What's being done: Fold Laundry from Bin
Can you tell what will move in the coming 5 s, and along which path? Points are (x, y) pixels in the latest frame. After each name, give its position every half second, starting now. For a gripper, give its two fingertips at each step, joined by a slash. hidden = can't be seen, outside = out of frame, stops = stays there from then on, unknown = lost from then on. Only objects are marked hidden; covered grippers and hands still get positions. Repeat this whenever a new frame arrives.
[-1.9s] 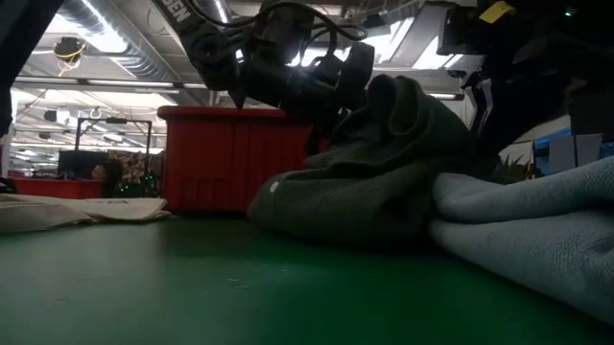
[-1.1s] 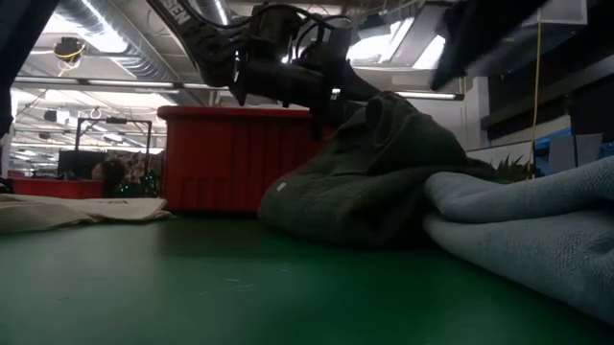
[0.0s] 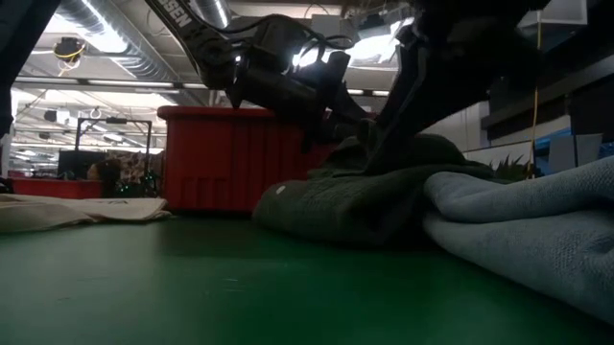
dark green garment: (381, 194) (381, 194) (381, 196) (389, 191) (398, 193) (403, 195) (402, 196) (401, 196) (396, 195) (371, 196) (340, 197)
left gripper: (384, 138)/(389, 133) (378, 140)/(384, 134) (348, 119)/(354, 113) (299, 138)/(308, 134) (316, 176)/(323, 171) (328, 188)/(336, 185) (336, 187)/(345, 183) (349, 193)/(359, 187) (323, 223)/(336, 218) (265, 222)/(279, 219) (210, 220)/(224, 219)
right gripper: (365, 146)/(367, 172) (394, 152)/(401, 156) (399, 150)/(406, 154) (419, 127)/(428, 130) (496, 148)/(507, 151) (548, 171)/(560, 173) (535, 158)/(547, 161) (495, 124)/(508, 128) (455, 116)/(470, 122) (440, 110)/(455, 114) (420, 101)/(432, 105)

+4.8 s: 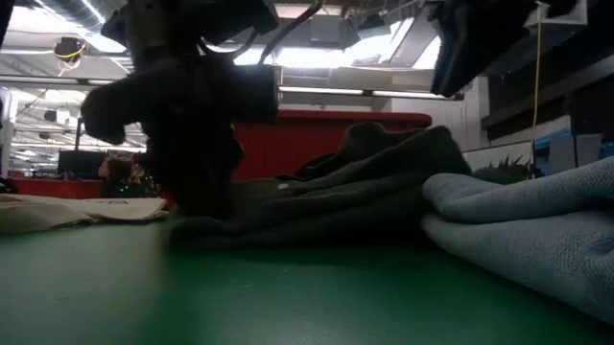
dark green garment: (343, 197) (336, 197) (331, 198) stops
left gripper: (213, 219)/(226, 218) (206, 221)/(219, 220) (202, 221)/(215, 220) (203, 221)/(216, 220) (205, 220)/(218, 219) (203, 201)/(215, 200) (205, 135)/(213, 133) (182, 97)/(188, 94) (180, 87)/(186, 83) (189, 87)/(196, 82) (200, 116)/(207, 112)
right gripper: (433, 93)/(446, 97) (400, 112)/(410, 117) (387, 134)/(396, 140) (414, 151)/(423, 153) (457, 169)/(466, 170) (445, 158)/(454, 159) (373, 99)/(380, 102) (297, 122)/(304, 124) (296, 169)/(304, 170) (324, 168)/(332, 169) (345, 155)/(353, 155)

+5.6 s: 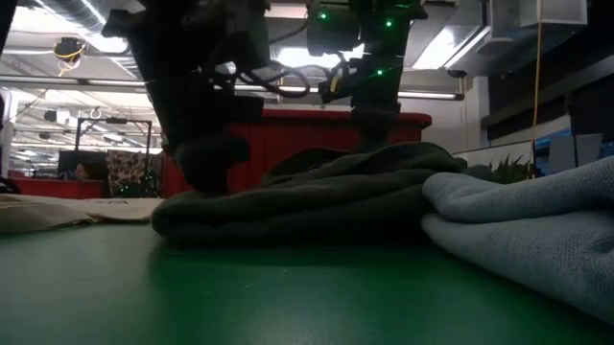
left gripper: (215, 202)/(224, 200) (216, 202)/(225, 200) (216, 202)/(225, 200) (216, 181)/(224, 178) (207, 136)/(214, 133) (195, 86)/(202, 82) (190, 72)/(197, 68) (187, 68)/(194, 64) (189, 66)/(196, 62) (190, 66)/(197, 62) (192, 74)/(199, 70)
right gripper: (367, 168)/(376, 168) (380, 173)/(389, 173) (385, 179)/(393, 179) (366, 137)/(374, 137) (323, 138)/(339, 140) (275, 150)/(300, 154) (268, 159)/(291, 166) (272, 168)/(291, 176) (284, 185)/(309, 188) (303, 191)/(319, 192) (327, 186)/(334, 186)

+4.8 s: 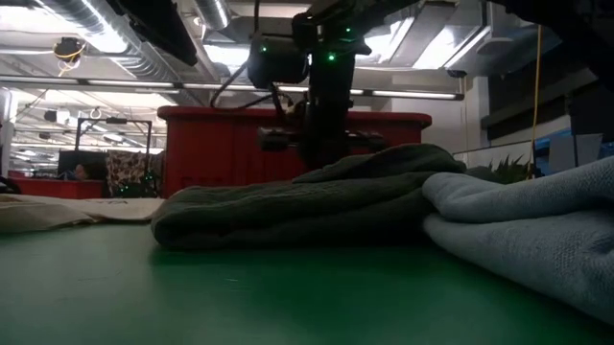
left gripper: (190, 66)/(197, 62) (195, 85)/(202, 80) (205, 109)/(213, 104) (234, 153)/(242, 148) (239, 159)/(248, 154) (244, 158)/(253, 153) (246, 156)/(256, 151) stops
right gripper: (316, 192)/(323, 192) (343, 178)/(350, 178) (367, 167)/(374, 167) (379, 166)/(387, 166) (389, 157)/(397, 156) (331, 134)/(340, 133) (340, 149)/(349, 149) (370, 174)/(379, 174) (379, 147)/(389, 146) (388, 120)/(399, 118) (350, 120)/(360, 126)

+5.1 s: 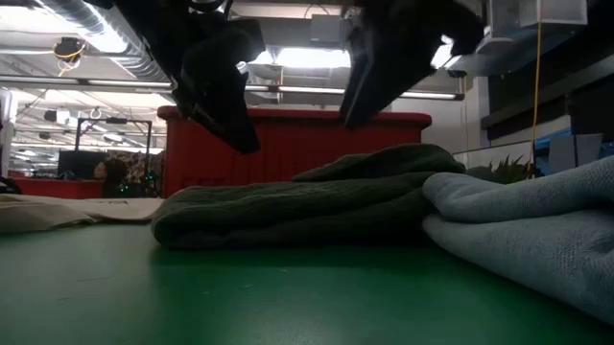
left gripper: (249, 153)/(259, 149) (250, 153)/(260, 149) (251, 152)/(261, 148) (256, 149)/(267, 144) (256, 149)/(267, 144) (256, 149)/(267, 144) (256, 149)/(267, 144) (260, 147)/(271, 142) (278, 141)/(294, 126) stops
right gripper: (341, 121)/(350, 129) (339, 163)/(354, 175) (342, 166)/(351, 172) (370, 129)/(380, 132) (402, 156)/(412, 158) (410, 162)/(420, 164) (415, 165)/(425, 166) (447, 150)/(462, 165) (457, 156)/(480, 166) (455, 146)/(494, 157) (447, 150)/(491, 163)

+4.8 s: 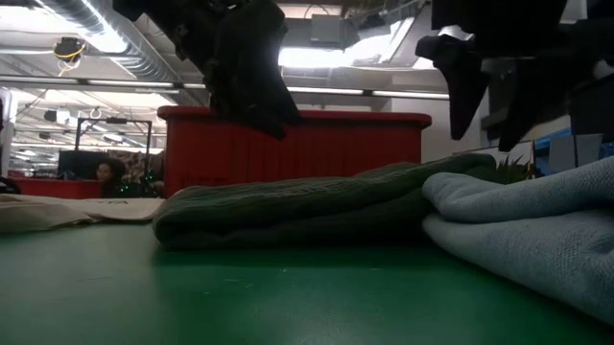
dark green garment: (337, 204) (337, 205) (336, 206) (333, 206) (327, 208) (326, 208) (330, 206) (349, 189) (387, 173) (423, 157) (451, 145)
left gripper: (282, 139)/(297, 123) (282, 139)/(297, 123) (281, 138)/(295, 119) (266, 145)/(278, 119) (222, 210)/(239, 189) (211, 238)/(226, 216) (232, 223)/(238, 207) (266, 156)/(273, 146) (300, 116)/(308, 105) (336, 82)/(344, 70) (366, 55)/(373, 42)
right gripper: (455, 140)/(503, 151) (442, 164)/(481, 177) (455, 179)/(486, 184) (455, 182)/(465, 185) (428, 182)/(437, 186) (430, 184)/(439, 187) (447, 178)/(458, 180) (463, 153)/(474, 155) (492, 135)/(504, 137) (545, 119)/(556, 122) (591, 107)/(602, 111)

